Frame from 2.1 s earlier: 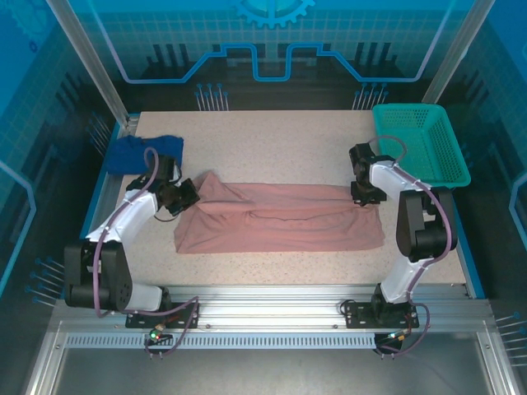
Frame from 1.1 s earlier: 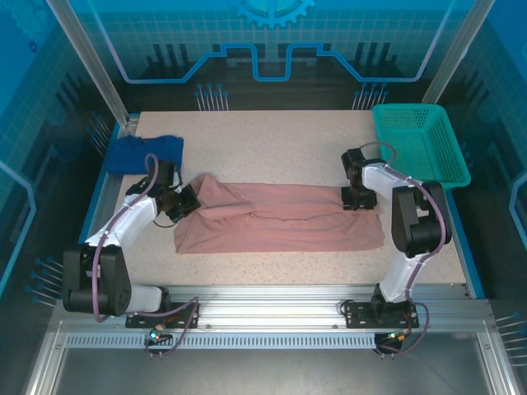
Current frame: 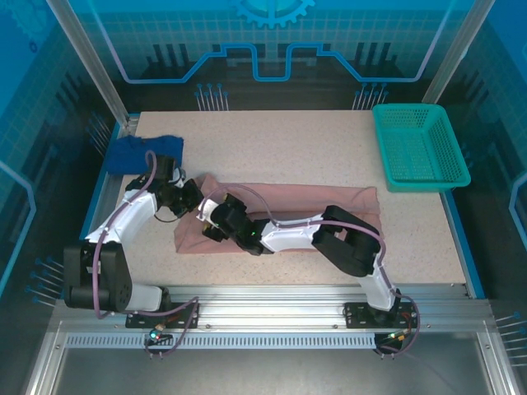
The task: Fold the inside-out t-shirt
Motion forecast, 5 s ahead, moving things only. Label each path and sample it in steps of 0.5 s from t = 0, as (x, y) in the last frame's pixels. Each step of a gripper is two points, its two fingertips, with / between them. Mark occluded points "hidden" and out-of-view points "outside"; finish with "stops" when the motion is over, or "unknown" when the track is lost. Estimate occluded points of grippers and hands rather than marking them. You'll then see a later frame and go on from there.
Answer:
robot's left gripper: (203, 201)/(203, 201) (203, 200)/(203, 200) (203, 200)/(203, 200) (192, 226)/(203, 217) (194, 193)/(206, 183) (202, 174)/(205, 172) (198, 172)/(198, 172) (193, 177)/(200, 171) (205, 180)/(209, 175) (198, 181)/(198, 181) (188, 181)/(197, 174)
robot's right gripper: (209, 223)/(224, 200) (221, 207)/(236, 192) (233, 207)/(243, 196) (239, 230)/(251, 213) (250, 206)/(266, 193) (288, 196)/(303, 192) (301, 195)/(316, 193) (300, 195)/(315, 193) (299, 194)/(314, 192) (300, 194)/(314, 192) (298, 189)/(313, 186)

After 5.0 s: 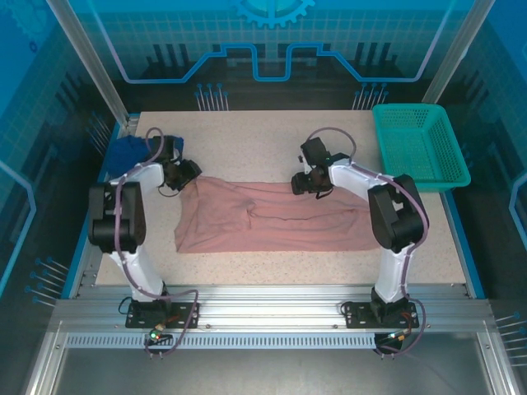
pink t-shirt: (276, 216) (276, 216) (276, 215) (276, 215) (276, 215) (277, 215) (279, 215) (279, 215) (274, 213) (229, 207) (216, 206)
robot's left gripper: (188, 181)/(197, 174) (206, 188)/(216, 180) (198, 182)/(211, 173) (174, 202)/(196, 187) (181, 207)/(204, 196) (192, 207)/(212, 200) (208, 211)/(219, 207) (216, 208)/(216, 208) (208, 198)/(208, 198) (166, 183)/(166, 183) (157, 177)/(158, 177)
robot's right gripper: (298, 189)/(313, 187) (309, 191)/(325, 190) (308, 195)/(326, 193) (282, 191)/(305, 183) (281, 192)/(303, 184) (281, 195)/(303, 187) (282, 195)/(304, 187) (283, 196)/(305, 188) (289, 195)/(311, 189) (292, 196)/(313, 191) (293, 198)/(315, 194)

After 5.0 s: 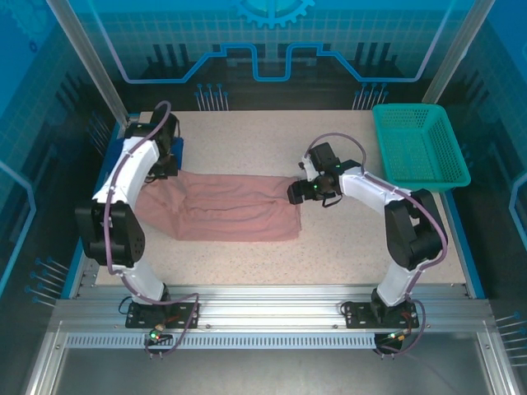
pink t-shirt: (216, 206) (223, 206) (229, 207) (235, 207) (238, 208) (241, 208) (244, 208) (248, 208) (253, 208) stops
robot's left gripper: (158, 177)/(158, 177) (177, 178)/(177, 178) (194, 182)/(195, 182) (205, 185)/(205, 185) (211, 186)/(211, 186) (215, 185)/(215, 185) (221, 181)/(221, 181) (227, 180)/(227, 180) (255, 187)/(261, 187) (251, 188)/(277, 186) (238, 218)/(258, 209)
robot's right gripper: (293, 198)/(314, 194) (292, 198)/(313, 195) (288, 200)/(306, 197) (290, 202)/(301, 201) (293, 204)/(301, 202) (294, 204)/(301, 203) (295, 204)/(301, 203) (295, 204)/(301, 203) (295, 204)/(303, 203) (310, 190)/(326, 190) (260, 185)/(280, 180)

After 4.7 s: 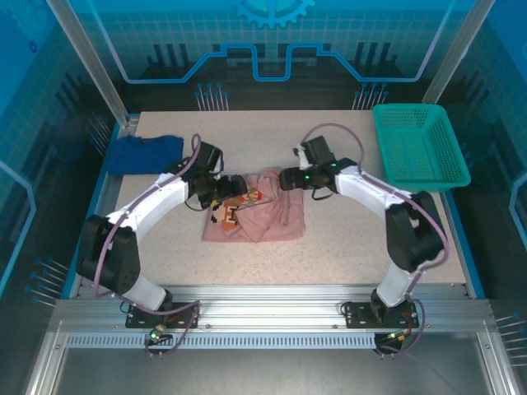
pink t-shirt: (255, 207) (255, 207) (256, 207) (256, 207) (256, 206) (256, 205) (256, 203) (259, 202) (280, 210) (286, 214) (287, 217)
robot's left gripper: (220, 201)/(243, 193) (251, 218)/(269, 210) (306, 219)/(326, 219) (243, 196)/(264, 192) (225, 197)/(245, 190) (259, 179)/(276, 174) (253, 172)/(271, 166) (225, 198)/(243, 191) (250, 231)/(270, 228) (256, 193)/(274, 188) (256, 218)/(275, 215)
robot's right gripper: (284, 182)/(304, 180) (264, 187)/(279, 182) (303, 171)/(318, 170) (293, 179)/(307, 179) (308, 178)/(316, 178) (296, 184)/(305, 184) (289, 203)/(297, 202) (291, 220)/(297, 220) (299, 187)/(307, 186) (308, 203)/(318, 203) (302, 183)/(313, 183)

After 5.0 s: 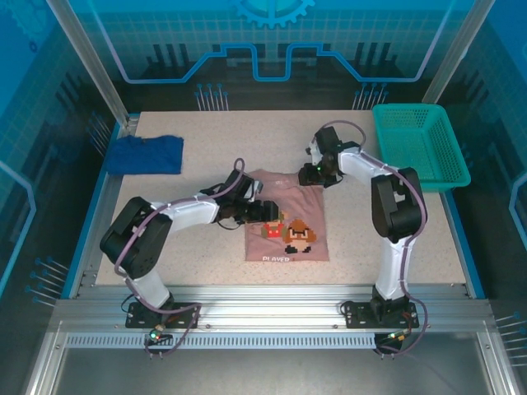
pink t-shirt: (287, 217) (286, 217) (286, 217) (286, 217) (286, 215) (286, 194) (279, 140) (274, 148) (278, 196) (276, 189) (274, 188)
robot's left gripper: (256, 217)/(275, 215) (237, 182)/(257, 176) (242, 185)/(257, 181) (251, 187)/(258, 184) (252, 186)/(253, 185) (252, 177)/(253, 176) (240, 101)/(241, 101) (243, 155)/(243, 155) (247, 195)/(248, 195) (241, 187)/(242, 186) (219, 183)/(232, 175)
robot's right gripper: (302, 183)/(313, 183) (309, 175)/(328, 174) (304, 181)/(320, 181) (302, 183)/(311, 184) (301, 180)/(303, 181) (306, 168)/(307, 169) (304, 91)/(305, 91) (304, 154)/(305, 154) (306, 187)/(307, 187) (295, 170)/(296, 170) (302, 164)/(315, 163)

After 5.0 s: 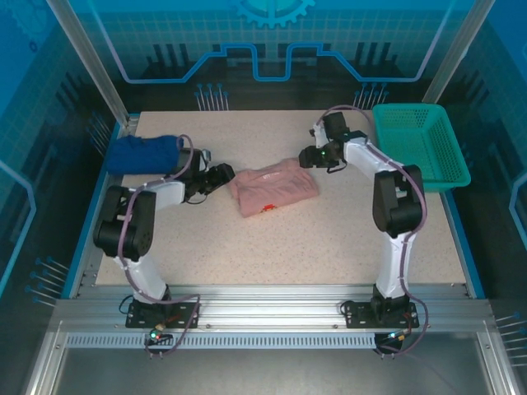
pink t-shirt: (274, 188) (275, 188) (275, 188) (277, 187) (279, 186) (260, 174) (215, 150) (181, 145) (168, 147) (159, 148) (153, 149)
robot's left gripper: (220, 183)/(232, 175) (232, 194)/(239, 190) (226, 191)/(238, 183) (233, 196)/(247, 188) (249, 195)/(254, 193) (240, 181)/(241, 180) (199, 136)/(200, 136) (163, 127)/(164, 128) (148, 129)/(149, 129) (122, 128)/(124, 128) (116, 143)/(121, 144)
robot's right gripper: (302, 164)/(315, 163) (295, 176)/(303, 176) (299, 181)/(309, 181) (300, 179)/(311, 179) (300, 182)/(310, 181) (302, 181)/(312, 181) (297, 163)/(307, 162) (296, 163)/(306, 163) (292, 169)/(302, 169) stops

